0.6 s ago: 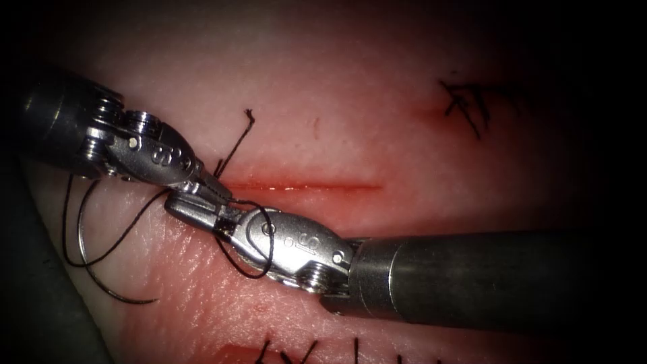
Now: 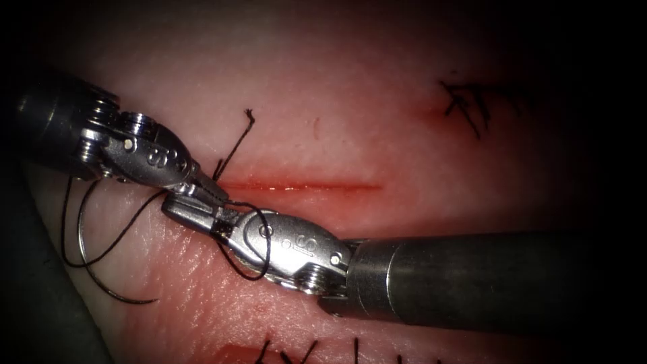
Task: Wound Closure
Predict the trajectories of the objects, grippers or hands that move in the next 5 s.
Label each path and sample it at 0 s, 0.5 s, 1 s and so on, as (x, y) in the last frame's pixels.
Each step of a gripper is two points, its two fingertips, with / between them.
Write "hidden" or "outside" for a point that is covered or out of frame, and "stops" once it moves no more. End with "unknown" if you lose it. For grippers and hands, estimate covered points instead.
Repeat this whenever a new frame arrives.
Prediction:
black suture thread: (176, 211) (174, 208) (172, 205) (170, 202) (169, 203) (167, 203) (165, 202) stops
left gripper: (228, 197)/(223, 204) (225, 190)/(220, 199) (221, 184)/(216, 193) (217, 177)/(212, 187) (214, 184)/(209, 193) (211, 191)/(206, 199) (209, 197)/(204, 206) (206, 203)/(202, 213) (210, 202)/(205, 212) (217, 195)/(212, 206) (218, 193)/(213, 204)
right gripper: (167, 196)/(163, 208) (175, 199)/(171, 211) (182, 201)/(178, 213) (190, 203)/(186, 215) (196, 175)/(191, 186) (206, 155)/(196, 165) (222, 149)/(199, 158) (237, 143)/(203, 151) (246, 138)/(208, 145) (251, 132)/(214, 139) (255, 127)/(219, 132)

